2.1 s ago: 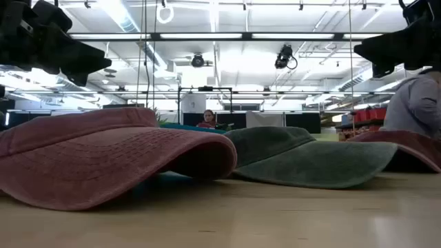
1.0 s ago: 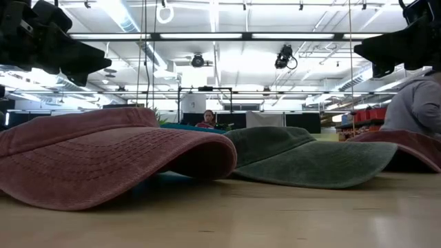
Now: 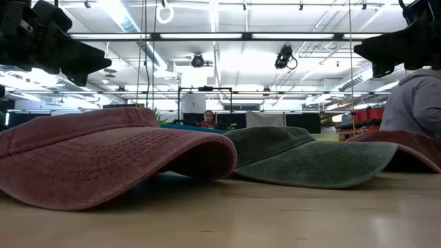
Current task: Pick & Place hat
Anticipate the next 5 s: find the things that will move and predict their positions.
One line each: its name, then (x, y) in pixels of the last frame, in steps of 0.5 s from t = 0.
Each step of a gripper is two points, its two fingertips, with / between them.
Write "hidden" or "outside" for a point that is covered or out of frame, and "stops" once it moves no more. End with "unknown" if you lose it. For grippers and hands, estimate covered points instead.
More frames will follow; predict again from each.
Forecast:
robot's left gripper: (110, 61)/(104, 54) (110, 61)/(104, 54) (110, 61)/(104, 54) (110, 61)/(104, 54) (110, 61)/(104, 54) (110, 61)/(104, 54) (110, 61)/(104, 54) (111, 41)/(105, 32) (112, 32)/(105, 20) (112, 26)/(105, 14) outside
robot's right gripper: (361, 45)/(354, 50) (361, 45)/(354, 50) (361, 45)/(354, 50) (361, 45)/(354, 50) (361, 45)/(354, 50) (361, 45)/(354, 50) (361, 45)/(354, 50) (361, 45)/(354, 50) (359, 38)/(353, 46) (352, 28)/(348, 33) outside/(345, 6)

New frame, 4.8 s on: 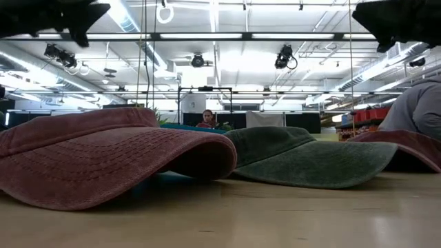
faded red visor hat: (398, 152) (398, 152) (398, 152) (398, 153) (343, 76) (336, 76) (302, 112) (288, 131) (290, 139) stops
robot's left gripper: (110, 2)/outside (154, 6)/outside (161, 36)/(166, 34) (161, 37)/(166, 35) (161, 36)/(167, 34) (162, 31)/(168, 28) (162, 31)/(168, 28) (162, 31)/(168, 28) (162, 31)/(168, 28) (162, 31)/(168, 28) (164, 30)/(169, 24)
robot's right gripper: (355, 7)/(352, 13) (334, 36)/(331, 45) (371, 124)/(375, 127) (373, 146)/(375, 148) (332, 57)/(333, 58) (326, 60)/(327, 60) (292, 96)/(293, 97) (282, 119)/(283, 120) (281, 120)/(285, 122) (271, 89)/(278, 92) (258, 41)/(257, 45)

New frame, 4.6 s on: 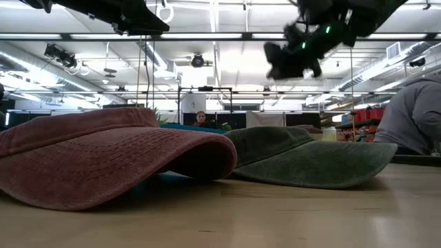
faded red visor hat: (112, 158) (112, 158) (112, 158) (112, 158) (113, 159) (118, 161) (123, 163) (121, 163) (115, 165) (123, 146) (150, 94)
robot's left gripper: (162, 31)/(168, 28) (170, 21)/(170, 11) (174, 27)/(164, 1) (132, 97)/(119, 67) (137, 116)/(135, 79) (138, 141)/(144, 115) (128, 49)/(128, 48) (105, 106)/(81, 63) (111, 151)/(83, 130) (60, 149)/(58, 147) (97, 24)/(96, 24)
robot's right gripper: (266, 75)/(272, 77) (258, 45)/(257, 48) (257, 54)/(257, 56) (261, 60)/(261, 62) (264, 65)/(265, 67) (268, 68)/(268, 71) (271, 66)/(269, 69) (273, 68)/(271, 70) (275, 70)/(273, 72) (275, 71)/(273, 73) (269, 51)/(264, 56)

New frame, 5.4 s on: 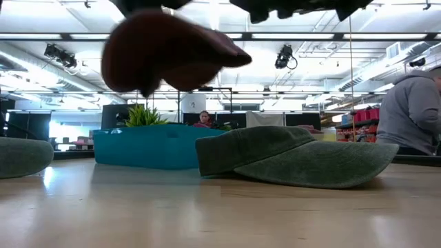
faded red visor hat: (172, 53) (185, 72) (197, 82) (200, 87) (239, 93) (285, 111) (286, 126) (286, 131) stops
robot's left gripper: (155, 47)/(155, 47) (177, 62)/(177, 62) (197, 65)/(197, 65) (198, 71)/(195, 72) (191, 32)/(188, 42) (186, 5)/(189, 12) (188, 12)/(191, 18) (188, 12)/(191, 18) (174, 17)/(177, 21) outside (129, 41)/(130, 41)
robot's right gripper: outside/(230, 1) (216, 59)/(209, 61) (208, 67)/(207, 76) (211, 80)/(211, 80) (251, 62)/(251, 62) (277, 105)/(277, 105) (276, 113)/(276, 113) (278, 124)/(281, 122) (292, 78)/(295, 78) (300, 44)/(294, 53) (310, 62)/(294, 72)

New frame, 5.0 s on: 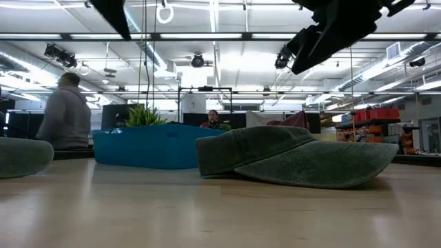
dark green visor hat: (296, 157) (296, 157) (290, 153) (250, 107) (186, 77) (169, 119) (172, 131) (174, 133) (175, 135) stops
blue plastic bin: (163, 147) (163, 147) (163, 147) (163, 147) (163, 147) (168, 147) (181, 147) stops
robot's left gripper: (129, 41)/(130, 41) (126, 70)/(121, 64) (131, 74)/(127, 70) (148, 64)/(145, 60) (146, 30)/(146, 25) (136, 33)/(134, 29) (135, 34)/(134, 30) (134, 35)/(134, 31) (135, 35)/(134, 30) (137, 32)/(138, 26) (143, 22)/(144, 17)
robot's right gripper: (310, 62)/(294, 72) (300, 113)/(283, 118) (292, 150)/(282, 151) (234, 68)/(233, 68) (178, 58)/(178, 58) (187, 120)/(187, 120) (191, 126)/(188, 121) (220, 80)/(215, 77) (337, 15)/(330, 22) outside outside

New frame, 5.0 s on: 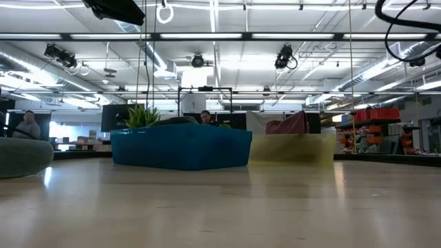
dark green visor hat: hidden hidden hidden hidden (301, 114) (283, 108) (265, 102) (254, 93) (243, 84) (172, 75) (161, 99)
robot's left gripper: (143, 22)/(144, 17) (142, 25)/(143, 19) (145, 20)/(145, 14) (156, 40)/(155, 37) (233, 46)/(236, 42) (253, 47)/(255, 41) (247, 66)/(247, 65) (245, 70)/(244, 72) (239, 73)/(238, 73) (176, 51)/(175, 51) (176, 81)/(175, 81)
robot's right gripper: outside outside outside (372, 92)/(373, 92) (294, 91)/(294, 91) (280, 87)/(280, 87) (261, 73)/(261, 74) (249, 62)/(249, 62) (254, 62)/(256, 66) (267, 42)/(269, 47) (265, 47)/(267, 51)

